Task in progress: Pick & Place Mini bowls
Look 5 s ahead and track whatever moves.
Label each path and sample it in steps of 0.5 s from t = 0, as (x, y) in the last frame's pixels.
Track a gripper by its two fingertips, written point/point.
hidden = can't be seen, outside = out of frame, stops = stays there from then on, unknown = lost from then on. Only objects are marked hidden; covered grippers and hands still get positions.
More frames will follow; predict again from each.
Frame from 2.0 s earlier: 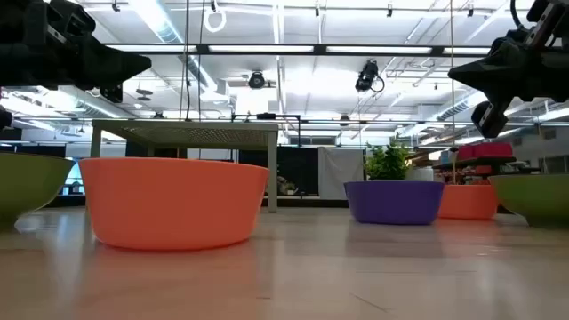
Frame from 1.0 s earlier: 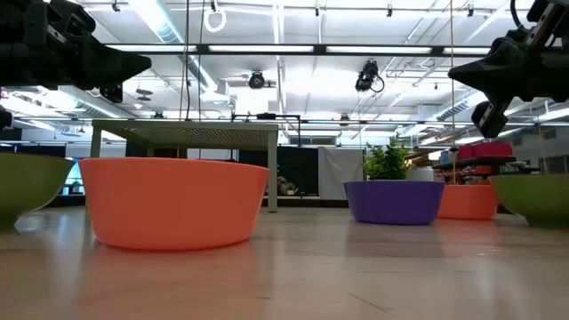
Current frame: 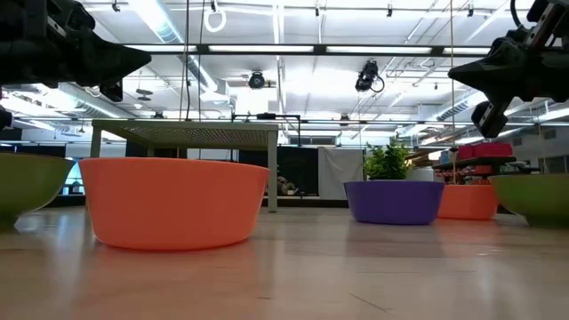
orange plastic bowl: (173, 204) (173, 204) (173, 204) (173, 204) (173, 204) (177, 203) (195, 198) (206, 199) (214, 203) (216, 203) (211, 201)
robot's left gripper: (151, 59)/(151, 58) (143, 20)/(142, 19) (191, 34)/(190, 34) (163, 96)/(116, 73) (186, 156)/(144, 148) (181, 194)/(156, 190) (172, 169)/(170, 168) (177, 162)/(176, 162) (199, 162)/(185, 158) (183, 178)/(166, 176) (185, 175)/(183, 175)

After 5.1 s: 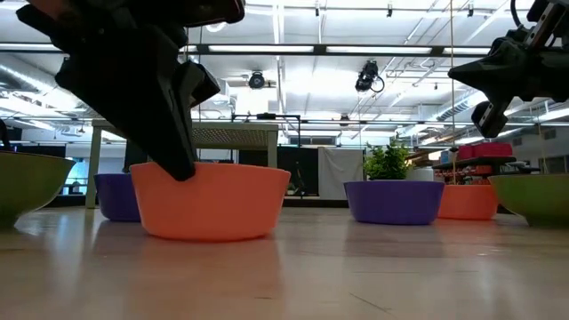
orange plastic bowl: (210, 201) (220, 32) (209, 73) (205, 113) (201, 116) (199, 116) stops
robot's left gripper: (189, 169)/(188, 169) (218, 4)/(218, 4) (216, 66)/(216, 66) (211, 108)/(211, 108) (212, 109)/(212, 109) (216, 107)/(216, 107) (208, 110)/(208, 110) (209, 109)/(211, 109) (216, 82)/(222, 74) (212, 15)/(210, 1) (172, 43)/(167, 34)

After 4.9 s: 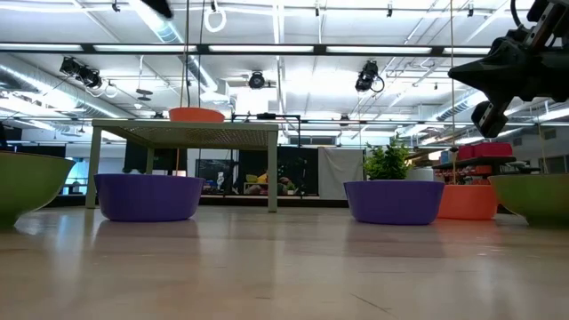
purple plastic bowl: (148, 197) (148, 197) (148, 197) (149, 197) (152, 197) (182, 172) (241, 113) (260, 92) (252, 109) (253, 118) (252, 119)
robot's left gripper: (172, 23)/(168, 13) (171, 128)/(170, 123) (151, 174)/(142, 175) (155, 187)/(148, 190) (156, 181)/(152, 183) (161, 177)/(161, 177) (267, 57)/(267, 56) (268, 80)/(268, 80) (262, 98)/(262, 98) (263, 110)/(263, 110) (260, 110)/(263, 110)

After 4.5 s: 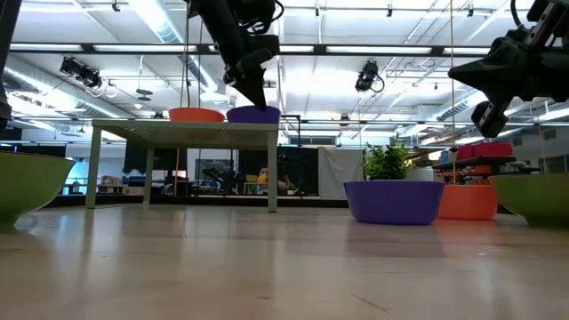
green bowl: (5, 188) (5, 188) (5, 188) (5, 188) (5, 188) (5, 188) (5, 188) (5, 188) (5, 185) (14, 124) (103, 80)
robot's left gripper: (263, 110)/(263, 110) (260, 110)/(263, 110) (260, 68)/(265, 62) (177, 42)/(172, 25) (82, 39)/(75, 27) (42, 86)/(30, 81) outside outside outside outside (121, 60)/(120, 59)

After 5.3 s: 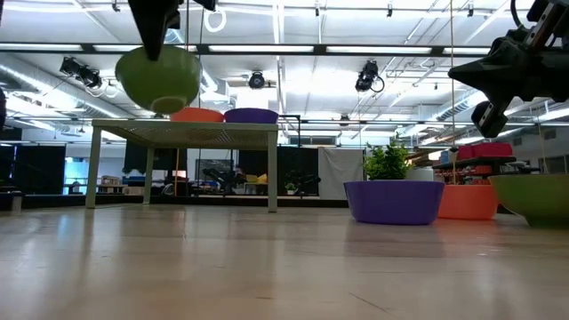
orange plastic bowl: (196, 118) (196, 118) (196, 118) (196, 118) (196, 118) (196, 118) (198, 118) (202, 118) (211, 120) stops
purple plastic bowl: (252, 120) (252, 120) (252, 120) (252, 120) (252, 120) (252, 120) (253, 120) (256, 120) (265, 124) stops
green bowl: (158, 78) (159, 60) (164, 76) (155, 86) (146, 96) (137, 106) (140, 109) (144, 110) (148, 112) stops
robot's left gripper: (151, 59)/(150, 59) (157, 46)/(157, 45) (163, 66)/(163, 66) (144, 83)/(145, 83) (132, 94)/(132, 94) (135, 100)/(135, 100) (137, 104)/(137, 104) (141, 105)/(141, 105) (145, 105)/(144, 107) (139, 98)/(139, 100) (172, 31)/(174, 28)

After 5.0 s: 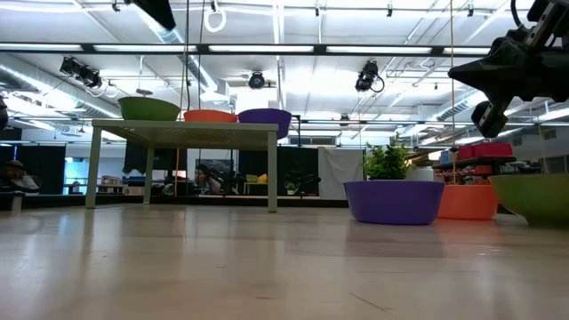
purple plastic bowl: (394, 202) (394, 202) (394, 202) (394, 202) (394, 202) (394, 202) (394, 202) (394, 202) (393, 202) (370, 180) (310, 101)
robot's left gripper: (172, 31)/(174, 28) (218, 13)/(218, 13) outside outside outside outside outside stops
robot's right gripper: (450, 74)/(450, 75) (450, 74)/(450, 75) (450, 74)/(450, 75) (450, 74)/(450, 75) (446, 36)/(446, 37) (428, 15)/(427, 16) (408, 78)/(404, 83) (421, 183)/(405, 181) (419, 188)/(413, 187) (413, 182)/(413, 182) (297, 25)/(297, 25)

